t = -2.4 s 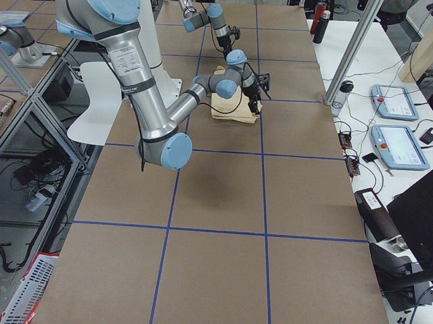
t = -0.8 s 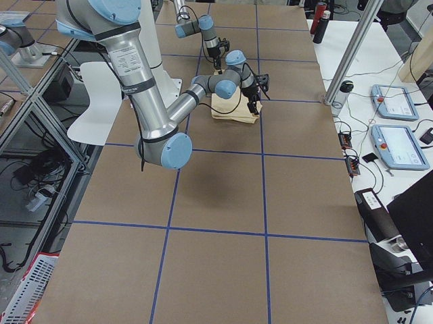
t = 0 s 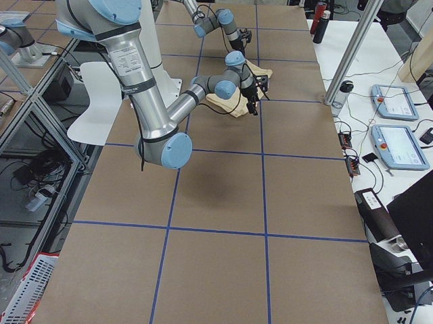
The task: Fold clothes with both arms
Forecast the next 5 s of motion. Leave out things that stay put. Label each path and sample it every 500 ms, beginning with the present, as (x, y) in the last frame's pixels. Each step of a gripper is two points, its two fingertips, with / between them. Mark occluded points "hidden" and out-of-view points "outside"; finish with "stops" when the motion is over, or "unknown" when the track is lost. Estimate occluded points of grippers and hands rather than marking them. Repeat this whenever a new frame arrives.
pale yellow shirt: (239, 88) (252, 86) (265, 84) (265, 84) (265, 84) (265, 84) (265, 84) (265, 84) (265, 84) (265, 84) (260, 88)
robot's left gripper: (250, 64)/(250, 64) (280, 68)/(280, 68) (294, 67)/(294, 69) (292, 55)/(290, 62) (285, 50)/(282, 58) stops
robot's right gripper: (258, 102)/(256, 115) (257, 102)/(255, 115) (256, 101)/(255, 114) (256, 95)/(254, 108) (258, 89)/(253, 100) (253, 93)/(250, 100) (253, 95)/(251, 99) (252, 98)/(251, 102) (251, 100)/(251, 102) (251, 100)/(251, 100) (242, 104)/(242, 105)

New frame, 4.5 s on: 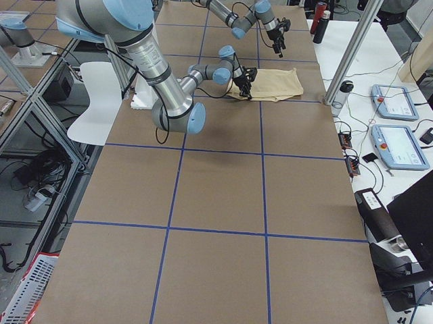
pale yellow shirt: (265, 84) (260, 88) (255, 92) (250, 96) stops
robot's right gripper: (251, 100)/(251, 100) (242, 105)/(242, 105) (232, 110)/(232, 110) (230, 108)/(230, 110) (235, 97)/(233, 107) (231, 103)/(230, 111) (226, 101)/(225, 109) (220, 104)/(222, 110) (221, 107)/(222, 111) (223, 115)/(224, 119) (226, 113)/(228, 117)

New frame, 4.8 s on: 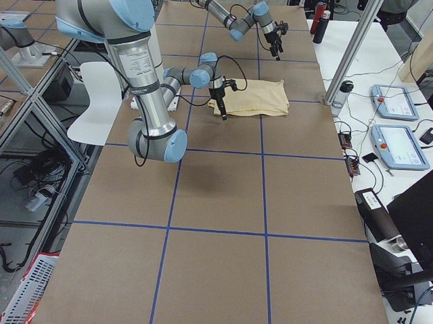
robot's left gripper: (282, 54)/(279, 61) (282, 54)/(279, 61) (281, 54)/(278, 61) (281, 54)/(278, 62) (281, 55)/(278, 62) (281, 54)/(278, 62) (275, 54)/(273, 60) (253, 59)/(251, 63) (231, 69)/(230, 73) (224, 76)/(224, 80) (220, 79)/(220, 82)
robot's right gripper: (223, 117)/(224, 121) (237, 102)/(238, 108) (254, 102)/(255, 109) (256, 107)/(257, 115) (254, 112)/(255, 119) (256, 114)/(259, 121) (255, 95)/(257, 106) (250, 92)/(250, 105) (248, 97)/(247, 110) stops

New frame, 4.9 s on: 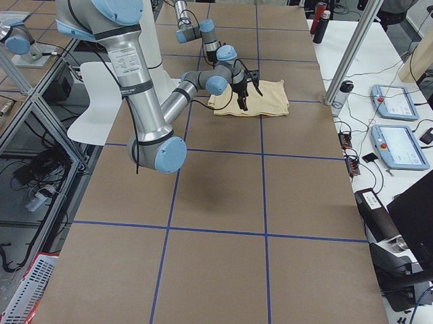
pale yellow shirt: (250, 97) (250, 97) (250, 97) (250, 97) (250, 97) (250, 97) (250, 97) (250, 97) (247, 97) (240, 95) (232, 94)
robot's left gripper: (220, 79)/(220, 82) (219, 81)/(219, 83) (219, 82)/(219, 82) (219, 82)/(219, 82) (220, 82)/(220, 82) (220, 81)/(220, 82) (220, 81)/(220, 82) (220, 81)/(220, 81) (220, 81)/(220, 81) (219, 81)/(219, 81) (214, 73)/(214, 73)
robot's right gripper: (247, 97)/(246, 111) (246, 98)/(245, 111) (245, 97)/(243, 110) (232, 96)/(227, 108) (219, 97)/(212, 108) (219, 98)/(212, 109) (219, 100)/(213, 109) (218, 102)/(214, 108) (216, 105)/(215, 106) (217, 104)/(217, 104) (208, 95)/(208, 95)

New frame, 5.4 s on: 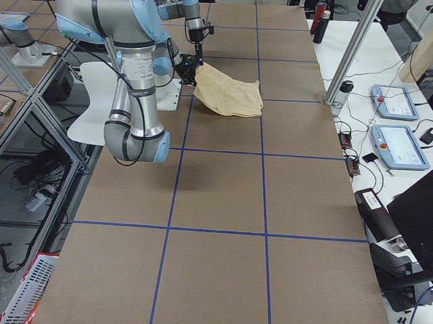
pale yellow shirt: (227, 93) (223, 93) (228, 95) (234, 96) (237, 97) stops
robot's left gripper: (201, 66)/(201, 66) (199, 65)/(199, 65) (208, 68)/(208, 68) (230, 68)/(230, 68) (243, 70)/(243, 71) (248, 75)/(249, 75) (251, 75)/(251, 76) (253, 65)/(252, 71) (254, 61)/(252, 68) stops
robot's right gripper: (195, 85)/(195, 85) (194, 84)/(194, 84) (211, 86)/(211, 86) (233, 88)/(233, 89) (248, 96)/(248, 96) (252, 97)/(252, 97) (255, 96)/(254, 98) (253, 86)/(250, 96) (243, 92)/(241, 100) (252, 98)/(252, 98) (268, 100)/(268, 100)

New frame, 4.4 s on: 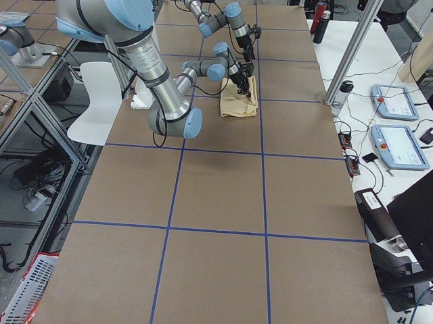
robot's left gripper: (254, 61)/(252, 68) (253, 59)/(251, 66) (253, 59)/(251, 66) (253, 58)/(251, 65) (250, 41)/(247, 49) (251, 16)/(247, 25) outside outside outside outside outside
robot's right gripper: (248, 97)/(248, 98) (266, 100)/(266, 100) (272, 98)/(272, 98) (272, 93)/(270, 102) (259, 94)/(258, 107) (252, 124)/(255, 137) (241, 176)/(247, 196) (218, 218)/(218, 243) (220, 215)/(220, 240) (224, 213)/(225, 237) (217, 218)/(218, 242)

